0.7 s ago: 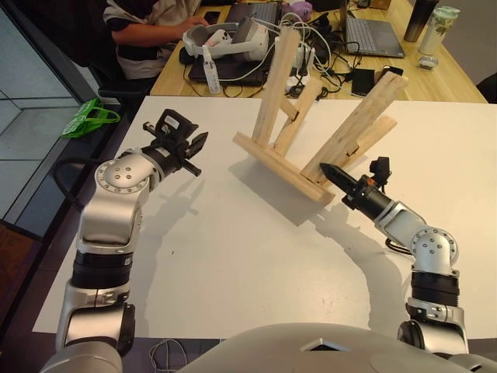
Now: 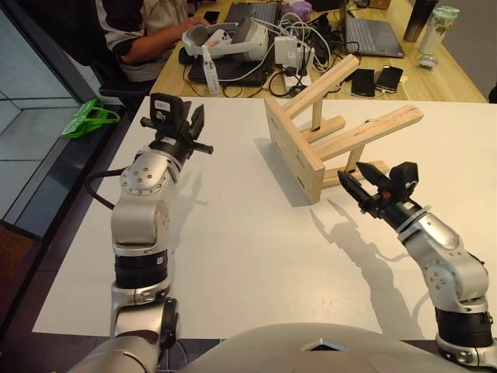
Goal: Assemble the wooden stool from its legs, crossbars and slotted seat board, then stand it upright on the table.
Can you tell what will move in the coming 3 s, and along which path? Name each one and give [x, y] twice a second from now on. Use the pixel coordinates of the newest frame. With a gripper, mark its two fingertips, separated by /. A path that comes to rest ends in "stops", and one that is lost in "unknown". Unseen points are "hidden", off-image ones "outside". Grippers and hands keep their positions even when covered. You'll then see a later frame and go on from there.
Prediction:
wooden stool: [324, 137] [324, 137] [311, 134] [314, 141] [292, 134] [301, 89] [316, 94]
left gripper: [203, 105]/[190, 102] [217, 85]/[203, 87] [212, 86]/[200, 80] [212, 139]/[206, 129] [200, 66]/[186, 54] outside [183, 19]/[175, 20]
right gripper: [339, 172]/[357, 162] [304, 183]/[326, 173] [303, 171]/[320, 161] [346, 172]/[357, 162] [365, 112]/[373, 117] [368, 51]/[368, 64] [387, 67]/[382, 77]

